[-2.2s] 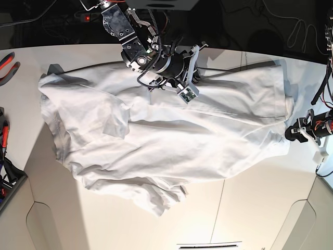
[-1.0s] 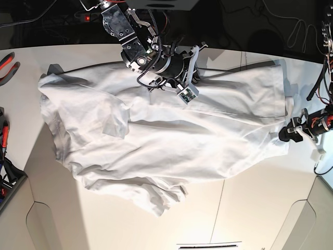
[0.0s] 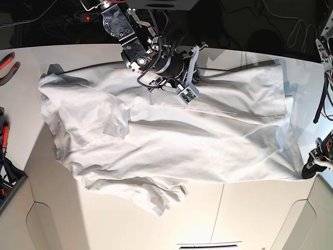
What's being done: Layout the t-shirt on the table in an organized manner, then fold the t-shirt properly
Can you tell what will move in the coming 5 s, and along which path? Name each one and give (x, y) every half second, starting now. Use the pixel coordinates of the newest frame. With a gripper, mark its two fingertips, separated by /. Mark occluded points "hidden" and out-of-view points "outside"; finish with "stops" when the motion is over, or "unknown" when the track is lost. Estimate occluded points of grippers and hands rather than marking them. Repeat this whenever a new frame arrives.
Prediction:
white t-shirt: (163, 129) (163, 130) (163, 130) (163, 131) (163, 130) (164, 130) (166, 127) (168, 118) (172, 112) (174, 109) (174, 109)
robot's left gripper: (307, 171)/(307, 172) (301, 186)/(301, 187) (294, 191)/(287, 191) (287, 186)/(278, 187) (250, 128)/(250, 128) (249, 98)/(248, 98) (271, 83)/(271, 83) (271, 74)/(271, 73) (281, 84)/(281, 84) (295, 110)/(285, 106) (294, 112)/(284, 107)
robot's right gripper: (194, 82)/(194, 82) (194, 81)/(194, 82) (194, 81)/(194, 81) (203, 113)/(197, 118) (104, 141)/(103, 141) (77, 114)/(77, 114) (76, 91)/(76, 91) (80, 72)/(80, 72) (72, 99)/(72, 99) (72, 174)/(56, 172) (90, 162)/(79, 160)

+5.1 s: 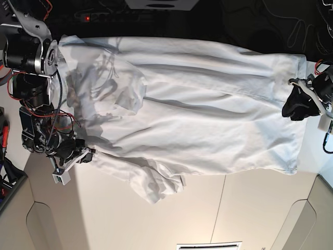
white t-shirt: (174, 109) (174, 109) (174, 109) (175, 109) (176, 109) (176, 109) (176, 109) (176, 109) (179, 102) (174, 87) (169, 81)
robot's left gripper: (295, 115)/(285, 111) (322, 157)/(312, 159) (310, 154)/(303, 161) (305, 145)/(296, 151) (300, 148)/(291, 154) (295, 148)/(286, 150) (294, 150)/(293, 150) (302, 150)/(300, 150) (322, 143)/(321, 144) (324, 116)/(323, 116) (314, 99)/(313, 100)
robot's right gripper: (87, 160)/(87, 159) (89, 159)/(88, 159) (93, 160)/(92, 160) (101, 158)/(100, 158) (101, 158)/(100, 158) (101, 158)/(100, 158) (101, 161)/(100, 161) (87, 164)/(86, 164) (75, 162)/(74, 162) (61, 129)/(60, 129) (67, 84)/(66, 83)

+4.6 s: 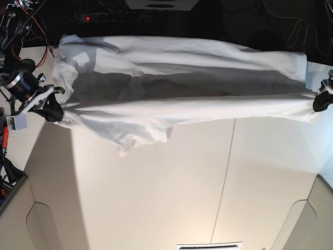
white t-shirt: (173, 84) (169, 81) (169, 81) (169, 81) (169, 81) (169, 81) (170, 80) (173, 78) stops
robot's left gripper: (320, 107)/(319, 107) (313, 99)/(312, 99) (317, 105)/(311, 107) (318, 104)/(310, 107) (317, 104)/(309, 107) (317, 104)/(310, 107) (317, 104)/(310, 107) (317, 104)/(310, 107) (317, 104)/(310, 107) outside outside/(332, 96)
robot's right gripper: (55, 120)/(54, 120) (70, 82)/(67, 82) (35, 146)/(23, 145) (98, 151)/(92, 150) (109, 167)/(109, 167) (116, 164)/(99, 162) (141, 158)/(141, 158) (190, 81)/(189, 81) (190, 63)/(178, 71) (159, 97)/(159, 97) (156, 76)/(156, 76)

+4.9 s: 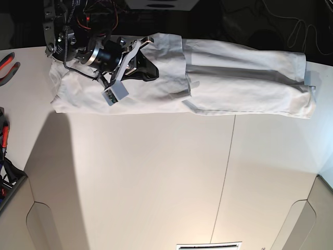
white t-shirt: (175, 78) (175, 78) (175, 78) (174, 78) (174, 78) (157, 77) (142, 75) (138, 74) stops
robot's left gripper: outside (321, 81)/(319, 92) (299, 82)/(294, 92) (290, 81)/(288, 85) (297, 93)/(297, 94) (256, 100)/(255, 100) (188, 88)/(186, 86) (179, 88)/(168, 79) (190, 84)/(190, 84) (150, 80)/(150, 80) (151, 109)/(151, 109)
robot's right gripper: (156, 78)/(156, 78) (158, 78)/(157, 78) (157, 78)/(157, 78) (157, 78)/(157, 78) (136, 90)/(136, 90) (106, 101)/(106, 101) (89, 103)/(89, 103) (85, 104)/(85, 104) stops

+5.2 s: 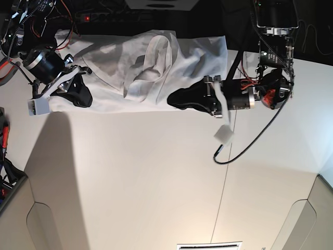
white t-shirt: (138, 73) (138, 73) (134, 74) (130, 75) (130, 75) (129, 78) (134, 90) (144, 99) (144, 99) (146, 99) (135, 103)
robot's left gripper: (177, 97)/(177, 97) (193, 66)/(193, 66) (154, 59)/(154, 59) (147, 73)/(147, 73) (139, 78)/(138, 78) (135, 86)/(135, 85) (155, 107)/(154, 107) (166, 111)/(166, 111) (167, 111)/(167, 111) (166, 113)/(166, 113) (197, 136)/(197, 136)
robot's right gripper: (86, 105)/(85, 105) (85, 107)/(85, 107) (85, 107)/(85, 107) (85, 107)/(85, 107) (85, 108)/(84, 108) (84, 109)/(84, 109) (83, 115)/(83, 115) (46, 120)/(32, 115) (63, 121)/(54, 111) (78, 111)/(77, 110) (61, 120)/(60, 119)

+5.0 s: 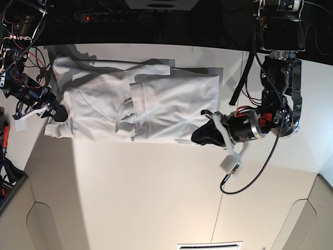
white t-shirt: (135, 103) (141, 111) (154, 117) (175, 120) (184, 115) (194, 121) (197, 122) (199, 121) stops
robot's left gripper: (197, 136)/(197, 136) (212, 88)/(212, 88) (208, 88)/(207, 88) (207, 88)/(207, 88) (220, 102)/(220, 102) (227, 106)/(227, 105) (226, 104)/(226, 104) (226, 104)/(225, 104) (228, 108)/(228, 107) (290, 140)/(289, 140) (203, 155)/(203, 155)
robot's right gripper: (61, 120)/(60, 119) (69, 148)/(68, 148) (165, 151)/(163, 152) (206, 135)/(203, 137) (213, 113)/(210, 115) (221, 136)/(219, 137) (229, 133)/(227, 134) (240, 140)/(228, 150) (262, 162)/(249, 174) (182, 206)/(182, 206) (169, 167)/(169, 167)

